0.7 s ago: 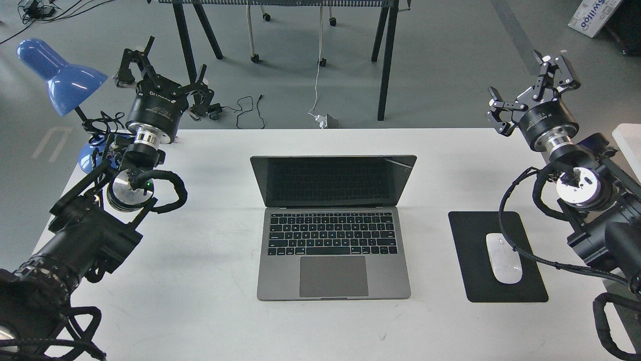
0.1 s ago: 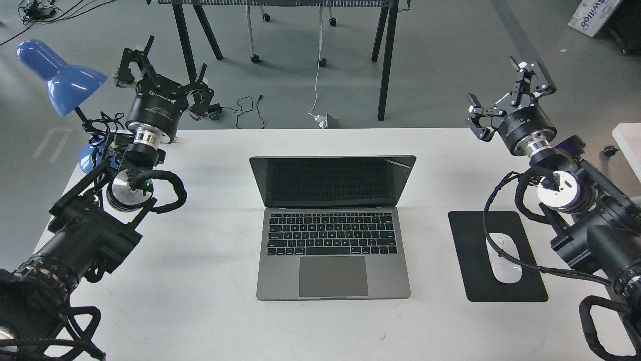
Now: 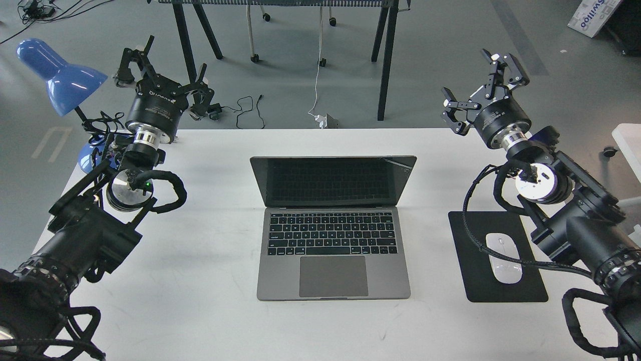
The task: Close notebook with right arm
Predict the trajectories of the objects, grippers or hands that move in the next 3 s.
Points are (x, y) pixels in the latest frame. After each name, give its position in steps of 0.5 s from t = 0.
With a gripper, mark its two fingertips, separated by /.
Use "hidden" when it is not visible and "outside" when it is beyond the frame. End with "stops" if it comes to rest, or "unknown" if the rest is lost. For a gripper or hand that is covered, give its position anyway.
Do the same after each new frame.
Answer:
grey laptop: (334, 227) (334, 242) (334, 252) stops
robot's right gripper: (487, 54)/(450, 89) (395, 88)/(373, 128) (394, 153)/(378, 193) (376, 203)/(374, 241) (374, 218)/(376, 255) (384, 176)/(379, 214) (483, 37)/(450, 80)

